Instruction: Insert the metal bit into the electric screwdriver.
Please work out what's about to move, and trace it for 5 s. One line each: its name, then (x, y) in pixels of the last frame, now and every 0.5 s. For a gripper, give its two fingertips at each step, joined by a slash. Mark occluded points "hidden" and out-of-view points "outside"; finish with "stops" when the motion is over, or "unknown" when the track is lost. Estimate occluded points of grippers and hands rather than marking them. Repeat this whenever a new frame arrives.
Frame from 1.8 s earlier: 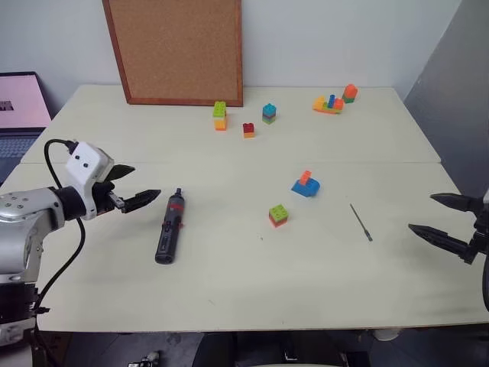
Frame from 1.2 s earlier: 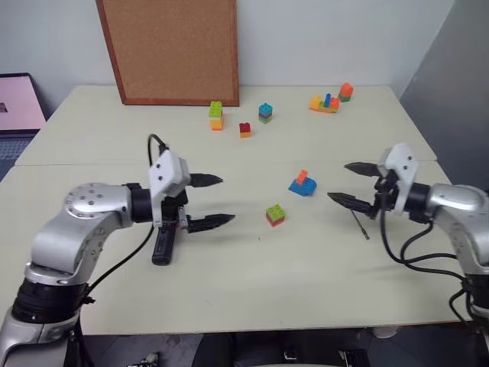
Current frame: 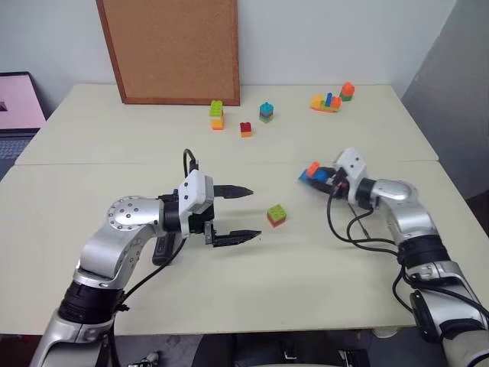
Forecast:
blue and orange toy blocks: (314, 175) (422, 186) (439, 199) (442, 203) (442, 204) (442, 205) (440, 203) (434, 200) (433, 199) hidden hidden
green and red toy blocks: (276, 215) (276, 215) (271, 215) (271, 215) (273, 215) (274, 214) (321, 210) (415, 214) (423, 221) stops
left gripper: (254, 193)/(262, 232) (280, 200)/(285, 243) (283, 203)/(287, 245) (227, 205)/(228, 244) (225, 212)/(227, 252) (228, 214)/(229, 255) (252, 209)/(254, 251) (292, 201)/(294, 244) (288, 199)/(293, 238) (218, 155)/(240, 175) (179, 157)/(206, 168)
right gripper: (316, 169)/(306, 180) (417, 187)/(413, 193) (429, 194)/(422, 201) (366, 178)/(342, 207) (301, 201)/(282, 219) (274, 212)/(263, 219) (319, 207)/(310, 213) (412, 212)/(403, 218) (427, 214)/(416, 217) (385, 177)/(362, 201) (352, 168)/(333, 202)

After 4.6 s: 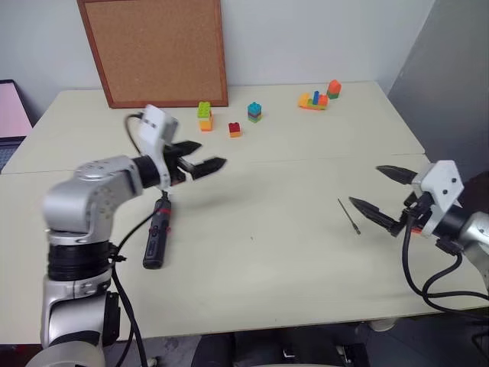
green and red toy blocks: (420, 222) (421, 223) (422, 224) (423, 225) (423, 225) (428, 228) (433, 232) (429, 230) (425, 227) stops
black electric screwdriver: (159, 232) (160, 231) (161, 230) (163, 229) (163, 228) (190, 213) (250, 186) (276, 178) (259, 184) (250, 187) (262, 186)
thin metal bit: (351, 217) (351, 217) (352, 218) (353, 218) (353, 218) (357, 219) (361, 221) (358, 220) stops
left gripper: (202, 144)/(227, 160) (177, 162)/(203, 172) (168, 189)/(191, 193) (158, 215)/(178, 214) (160, 214)/(177, 213) (191, 193)/(204, 194) (258, 156)/(274, 161) (283, 148)/(300, 157) (260, 156)/(276, 164) (248, 161)/(263, 170) (265, 159)/(279, 171)
right gripper: (375, 167)/(348, 197) (348, 169)/(331, 204) (330, 176)/(321, 214) (311, 182)/(312, 223) (311, 183)/(311, 225) (315, 182)/(314, 224) (331, 178)/(323, 219) (340, 176)/(326, 215) (336, 175)/(322, 214) (342, 178)/(328, 214) (366, 184)/(346, 210)

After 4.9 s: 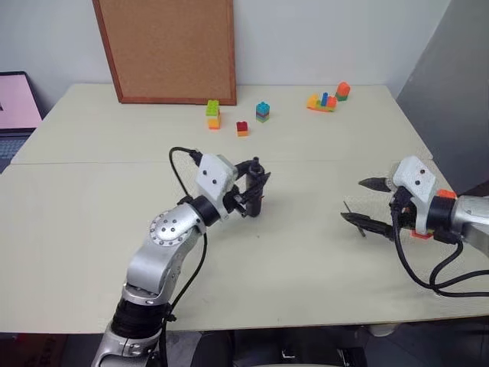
black electric screwdriver: (254, 188) (279, 183) (281, 187) (281, 186) (283, 185) (285, 178) (276, 187) (278, 198) (280, 205) stops
thin metal bit: (355, 219) (357, 220) (361, 222) (363, 222) (359, 219) (342, 177) (330, 147) (325, 125) (314, 134) (306, 148) (299, 149)
left gripper: (257, 161)/(270, 173) (282, 156)/(297, 170) (285, 159)/(299, 173) (285, 158)/(299, 171) (288, 158)/(302, 171) (288, 149)/(303, 163) (280, 159)/(293, 174) (283, 168)/(296, 185) (288, 177)/(300, 196) stops
right gripper: (358, 183)/(340, 213) (377, 190)/(353, 206) (364, 205)/(336, 214) (362, 212)/(351, 216) (351, 209)/(346, 211) (344, 170)/(342, 173) (333, 140)/(331, 144) (329, 118)/(326, 122) (319, 124)/(316, 128) (309, 138)/(308, 143) (302, 139)/(300, 144)

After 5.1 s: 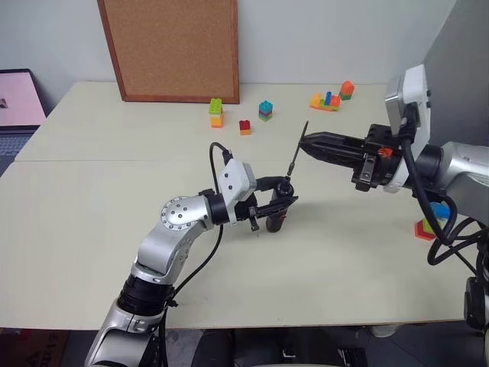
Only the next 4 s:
green and red toy blocks: (429, 229) (429, 229) (429, 229) (429, 229) (429, 229) (429, 229) (433, 231) (438, 234) (439, 236)
black electric screwdriver: (280, 206) (280, 206) (280, 206) (281, 206) (281, 206) (280, 206) (264, 191) (246, 171) (258, 170)
thin metal bit: (298, 149) (296, 152) (296, 154) (296, 157) (296, 159) (296, 160) (292, 168) (290, 181) (303, 190)
left gripper: (287, 178)/(298, 197) (287, 178)/(299, 197) (288, 178)/(300, 197) (289, 178)/(301, 197) (289, 178)/(300, 198) (288, 179)/(300, 198) (273, 174)/(279, 189) (256, 169)/(253, 180) (269, 169)/(265, 180)
right gripper: (300, 139)/(299, 144) (299, 142)/(297, 147) (298, 144)/(296, 148) (297, 145)/(296, 151) (298, 154)/(294, 163) (301, 163)/(294, 176) (326, 158)/(314, 183) (351, 160)/(338, 194) (347, 170)/(336, 204)

